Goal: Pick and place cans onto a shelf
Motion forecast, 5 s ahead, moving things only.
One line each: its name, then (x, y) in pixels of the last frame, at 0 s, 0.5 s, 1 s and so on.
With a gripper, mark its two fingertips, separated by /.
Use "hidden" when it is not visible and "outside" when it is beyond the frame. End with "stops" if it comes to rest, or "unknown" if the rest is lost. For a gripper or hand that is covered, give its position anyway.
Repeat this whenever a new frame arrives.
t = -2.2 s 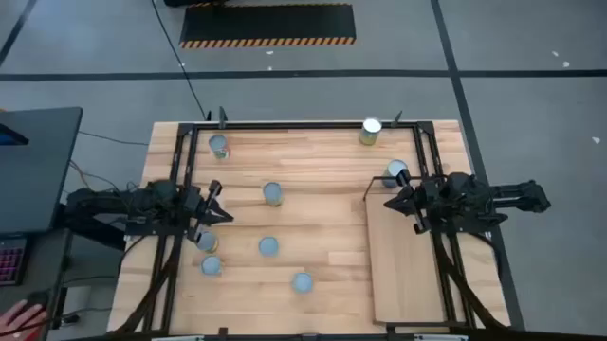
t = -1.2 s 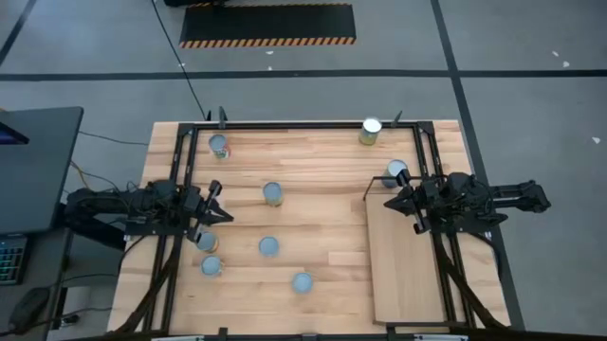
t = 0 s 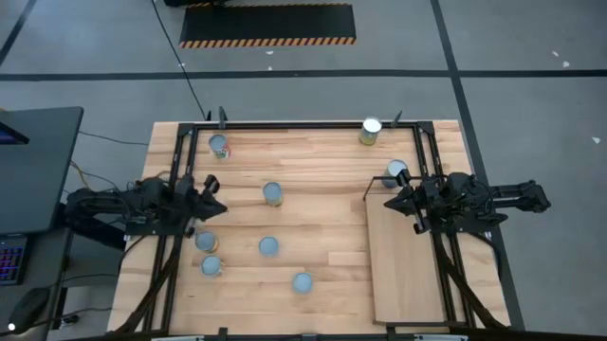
short can with pink label: (268, 246) (268, 246) (268, 246) (268, 246) (268, 246) (268, 246) hidden hidden (295, 234) (304, 214) (311, 209)
robot's left gripper: (227, 209)/(226, 210) (229, 190)/(229, 191) (271, 205)/(272, 206) (269, 234)/(270, 236) (239, 230)/(253, 239) (248, 236)/(262, 241) (260, 247)/(269, 251) (268, 248)/(268, 248) (288, 229)/(288, 229) (297, 210)/(297, 210) (304, 205)/(304, 205)
robot's right gripper: (383, 204)/(383, 203) (383, 204)/(383, 203) (381, 192)/(381, 190) (388, 182)/(388, 181) (403, 169)/(403, 169) (375, 158)/(375, 157) (362, 160)/(362, 160) (358, 172)/(358, 170) (333, 209)/(331, 189) (322, 224)/(319, 197) (310, 222)/(309, 197)

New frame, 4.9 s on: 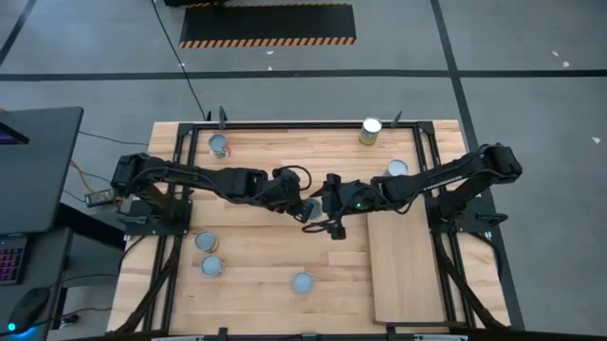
short can with pink label: (310, 209) (314, 209) (315, 210) (333, 213) (366, 232) (399, 251) (392, 230) (387, 218) (386, 222) stops
robot's left gripper: (302, 204)/(302, 204) (306, 206)/(306, 206) (305, 206)/(308, 208) (288, 191)/(292, 204) (299, 188)/(299, 201) (304, 213)/(308, 225) (312, 237)/(317, 251) (314, 244)/(319, 258) (315, 240)/(319, 254) (317, 217)/(323, 231) (299, 171)/(305, 180)
robot's right gripper: (311, 223)/(310, 196) (309, 219)/(309, 198) (309, 220)/(309, 200) (332, 221)/(324, 205) (387, 224)/(368, 207) (399, 264)/(386, 244) (381, 238)/(383, 220) (378, 223)/(384, 207) (378, 231)/(383, 211) (385, 235)/(389, 216) (387, 228)/(388, 227)

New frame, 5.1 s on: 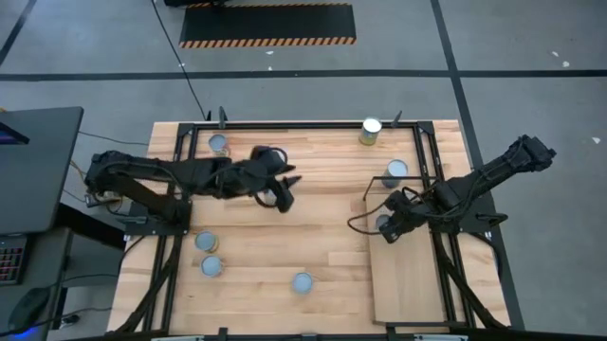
short can with pink label: (385, 224) hidden hidden hidden hidden hidden hidden hidden hidden (381, 208) (381, 208)
robot's left gripper: (294, 168)/(300, 176) (286, 145)/(290, 154) (284, 145)/(288, 155) (284, 145)/(288, 155) (284, 145)/(288, 155) (282, 144)/(287, 154) (282, 143)/(287, 153) (282, 143)/(287, 153) (282, 143)/(287, 153) (282, 171)/(284, 181) (248, 218)/(248, 227)
robot's right gripper: (385, 228)/(386, 228) (386, 226)/(386, 225) (385, 209)/(385, 209) (380, 204)/(380, 204) (381, 212)/(381, 212) (378, 220)/(378, 220) (385, 236)/(385, 236) (385, 224)/(385, 224) (383, 224)/(383, 224) (366, 247)/(366, 247) (332, 272)/(330, 269)

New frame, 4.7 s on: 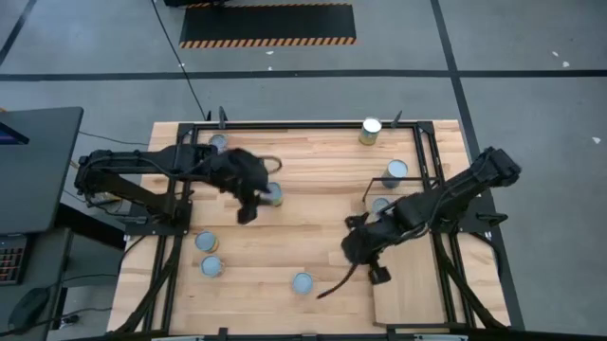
short can with orange label: (303, 282) hidden hidden hidden hidden hidden (287, 256) hidden hidden hidden hidden
robot's left gripper: (270, 195)/(270, 204) (230, 239)/(230, 249) (220, 251)/(220, 262) (225, 244)/(225, 255) (226, 243)/(226, 253) (228, 238)/(228, 249) (239, 203)/(239, 214) (252, 195)/(252, 208) (254, 188)/(254, 201) (257, 180)/(257, 194) (258, 176)/(258, 189)
robot's right gripper: (350, 262)/(350, 262) (317, 290)/(309, 278) (302, 301)/(288, 278) (310, 293)/(292, 275) (310, 290)/(290, 276) (297, 289)/(287, 273) (290, 230)/(301, 218) (355, 200)/(375, 199) (396, 209)/(416, 210) (405, 206)/(424, 210) (402, 203)/(422, 207)

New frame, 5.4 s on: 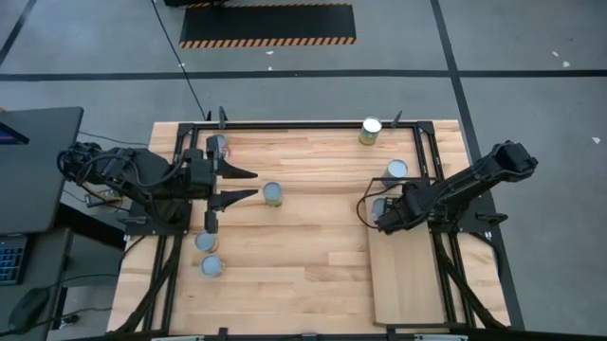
tall can with dark label: (395, 173) (395, 173) (395, 173) (395, 173) (395, 173) (392, 168) (388, 160) (382, 156) (380, 190) (385, 227) (383, 235)
robot's right gripper: (404, 207)/(425, 210) (405, 207)/(427, 210) (394, 202)/(418, 202) (381, 167)/(404, 168) (382, 157)/(406, 159) (385, 165)/(408, 167) (383, 168)/(402, 172) (376, 144)/(396, 147) (375, 188)/(395, 190) (381, 229)/(404, 228) (374, 231)/(395, 229)

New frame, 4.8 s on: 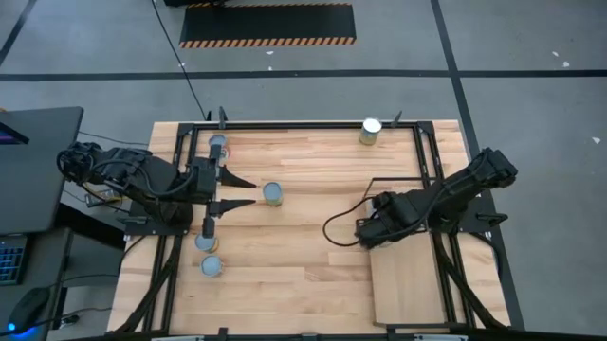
robot's left gripper: (256, 187)/(256, 201) (256, 187)/(256, 201) (256, 187)/(256, 201) (256, 187)/(256, 201) (255, 188)/(254, 202) (256, 185)/(256, 199) (261, 146)/(264, 158) (255, 110)/(262, 118) (241, 96)/(248, 105) (231, 94)/(240, 108) (232, 100)/(240, 114)
robot's right gripper: (374, 231)/(396, 228) (377, 229)/(398, 230) (377, 230)/(399, 231) (375, 232)/(399, 233) (379, 230)/(405, 231) (363, 186)/(387, 188) (352, 129)/(375, 122) (352, 117)/(376, 116) (359, 126)/(379, 138) (361, 123)/(377, 137) (363, 122)/(379, 136)

